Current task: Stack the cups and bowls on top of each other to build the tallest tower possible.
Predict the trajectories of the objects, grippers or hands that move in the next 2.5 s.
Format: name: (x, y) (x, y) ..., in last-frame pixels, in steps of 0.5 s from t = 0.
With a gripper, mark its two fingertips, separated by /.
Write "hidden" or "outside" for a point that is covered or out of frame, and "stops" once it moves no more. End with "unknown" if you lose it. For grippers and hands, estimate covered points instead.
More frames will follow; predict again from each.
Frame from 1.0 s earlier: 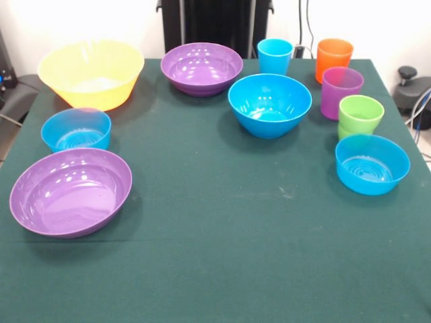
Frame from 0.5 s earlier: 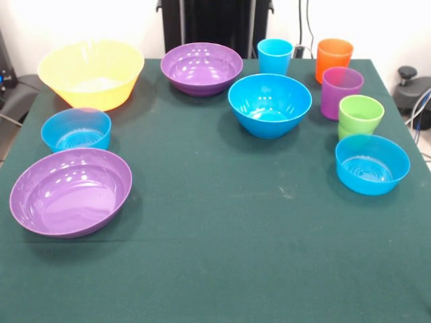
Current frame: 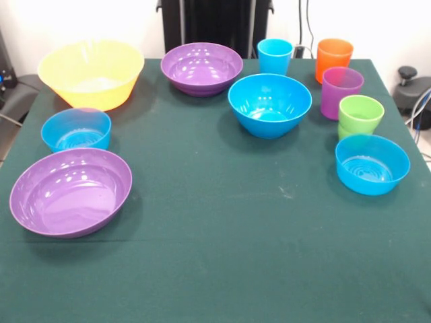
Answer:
robot gripper: outside outside (134, 56)/(183, 49) (173, 131)/(218, 120) (200, 125)/(244, 115) (221, 121)/(263, 112)

